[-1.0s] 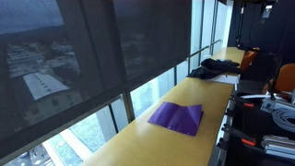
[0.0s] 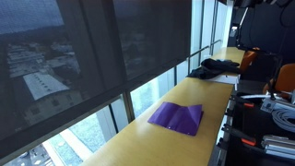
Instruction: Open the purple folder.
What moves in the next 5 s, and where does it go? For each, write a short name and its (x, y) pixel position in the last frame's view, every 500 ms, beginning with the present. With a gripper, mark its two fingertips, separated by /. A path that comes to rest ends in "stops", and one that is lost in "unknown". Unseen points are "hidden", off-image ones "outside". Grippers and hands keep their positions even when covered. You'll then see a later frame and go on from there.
purple folder: (177, 118) (177, 118) (177, 118) (177, 118) (177, 118) (177, 118) (177, 118) (176, 119) (175, 114) (170, 97) (165, 86)
gripper: (232, 37)/(231, 37) (215, 62)/(210, 64) (215, 80)/(209, 83) (211, 90)/(206, 93) (206, 95)/(201, 98) (199, 101)/(195, 103) (199, 107)/(194, 108) (196, 109)/(194, 109) (189, 100)/(189, 100) (183, 78)/(183, 78) (178, 70)/(178, 70)

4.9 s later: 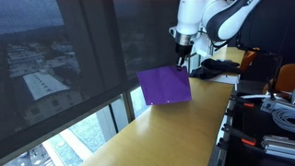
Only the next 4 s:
purple folder: (165, 85) (167, 94) (171, 103) (170, 107) (169, 116) (168, 124) (167, 126) stops
gripper: (179, 70)/(179, 70) (182, 81)/(182, 81) (185, 91)/(185, 92) (183, 95)/(183, 97) (181, 92)/(180, 102) (180, 85)/(178, 98) (197, 92)/(195, 100) (200, 80)/(198, 84) (200, 81)/(198, 85)

